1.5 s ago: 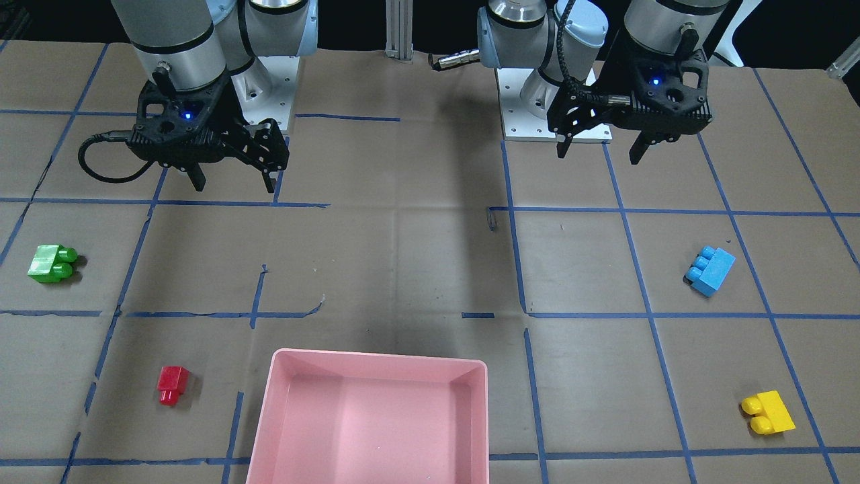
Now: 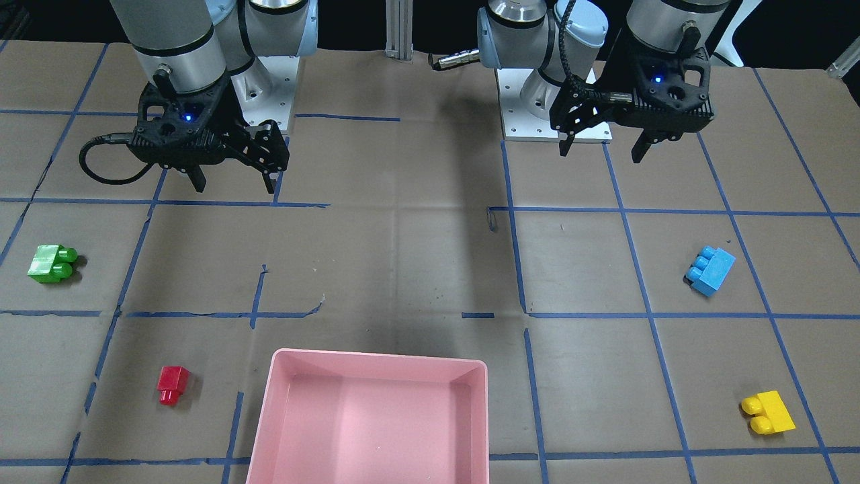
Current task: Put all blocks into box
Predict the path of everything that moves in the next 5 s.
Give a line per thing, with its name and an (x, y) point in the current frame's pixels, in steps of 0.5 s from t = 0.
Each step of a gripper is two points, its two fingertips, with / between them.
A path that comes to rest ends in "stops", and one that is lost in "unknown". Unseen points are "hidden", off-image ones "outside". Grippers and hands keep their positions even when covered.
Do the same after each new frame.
robot's left gripper: (642, 162)/(575, 155) (749, 171)/(683, 164) (840, 171)/(778, 159) (843, 186)/(783, 159) (808, 201)/(758, 166) (764, 236)/(721, 205) (745, 260)/(704, 231) (741, 278)/(700, 251) (732, 279)/(692, 252) (727, 287)/(690, 261) (727, 289)/(691, 264)
robot's right gripper: (271, 190)/(207, 188) (272, 191)/(208, 189) (264, 197)/(200, 198) (208, 210)/(143, 214) (153, 206)/(89, 208) (102, 210)/(44, 204) (57, 225)/outside (76, 241)/(23, 242) (79, 259)/(28, 259) (77, 264)/(27, 265) (79, 265)/(33, 266)

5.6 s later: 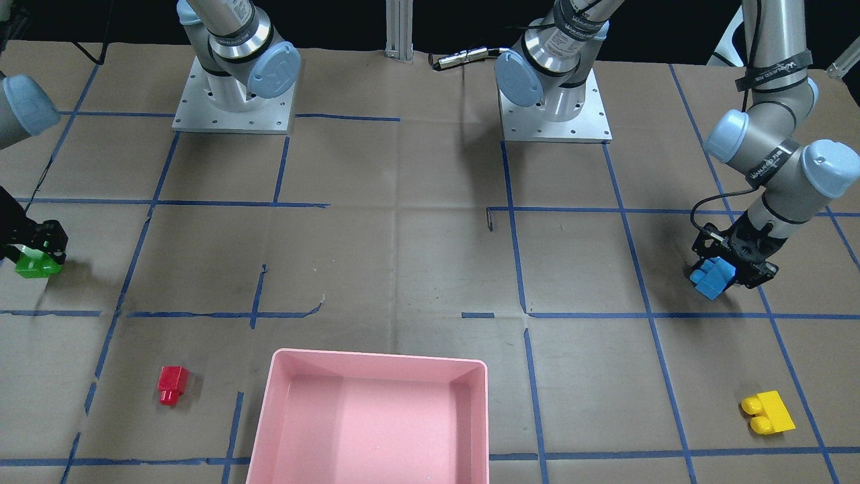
green block: (38, 261) (16, 256) (53, 281) (221, 374) (290, 426) (297, 451) (303, 476) stops
blue block: (712, 276) (727, 270) (743, 264) (758, 255) (709, 281) (620, 328) (530, 376) (442, 413) (404, 426) stops
robot's left gripper: (721, 287)/(695, 268) (740, 281)/(711, 264) (780, 252)/(745, 240) (785, 246)/(750, 242) (740, 289)/(703, 291) (648, 353)/(608, 361) (498, 389)/(457, 404) (423, 411)/(381, 425) (449, 416)/(384, 432) (611, 399)/(540, 414) (776, 397)/(709, 409)
robot's right gripper: (58, 260)/(23, 261) (15, 247)/outside (113, 283)/(63, 297) (282, 359)/(235, 376) (326, 428)/(274, 449) (320, 421)/(245, 448) (204, 350)/(126, 359) (131, 335)/(64, 332) (161, 363)/(102, 363) (190, 389)/(133, 393) (196, 394)/(141, 398)

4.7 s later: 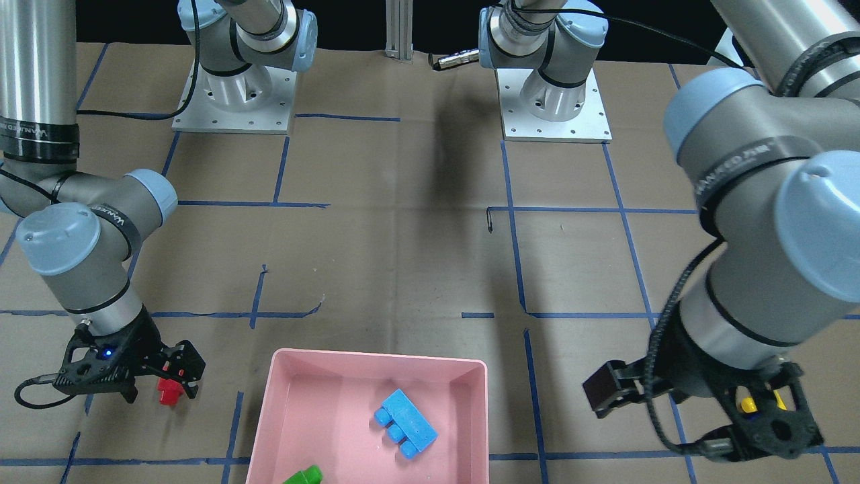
red block: (172, 384) (173, 385) (173, 386) (187, 393) (233, 414) (279, 435) (325, 451) (371, 453) stops
yellow block: (767, 413) (767, 413) (767, 413) (768, 413) (770, 414) (772, 415) (778, 416) (796, 417) (804, 413) (773, 412) (586, 425)
robot's left gripper: (693, 396)/(624, 409) (842, 391)/(778, 400) (854, 384)/(802, 391) (826, 395)/(778, 400) (801, 403)/(756, 409) (787, 406)/(749, 411) (783, 410)/(754, 414) (802, 410)/(771, 414) (839, 394)/(803, 397) (724, 404)/(686, 415) (506, 388)/(471, 411)
robot's right gripper: (192, 395)/(136, 399) (202, 386)/(148, 390) (202, 381)/(157, 384) (180, 384)/(160, 385) (169, 362)/(145, 364) (283, 399)/(258, 405) (331, 445)/(299, 456) (328, 412)/(259, 433) (283, 278)/(209, 291) (268, 131)/(196, 138) (265, 121)/(200, 125)

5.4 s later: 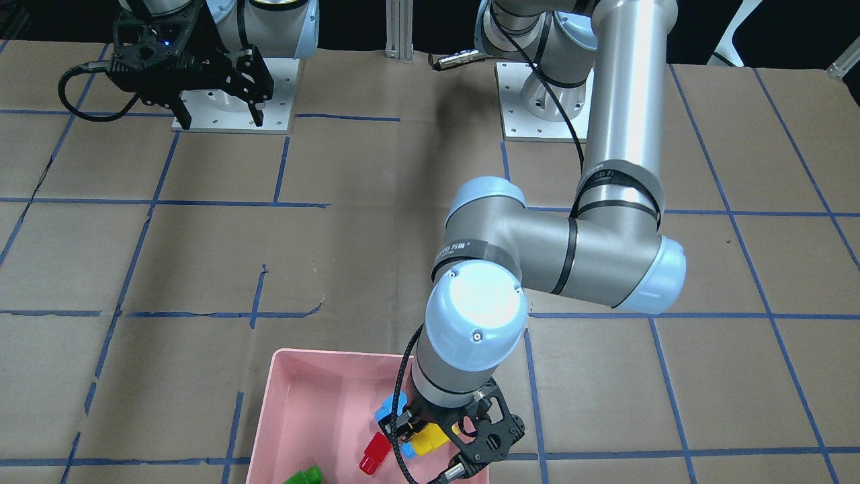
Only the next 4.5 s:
yellow block: (430, 436) (397, 464) (382, 478) stops
robot's left gripper: (441, 412)/(407, 436) (455, 417)/(402, 454) (571, 373)/(507, 399) (641, 287)/(568, 285) (617, 207)/(549, 196) (618, 198)/(551, 187) stops
robot's right gripper: (257, 125)/(191, 127) (240, 130)/(174, 129) (238, 130)/(173, 130) (240, 133)/(176, 132) stops

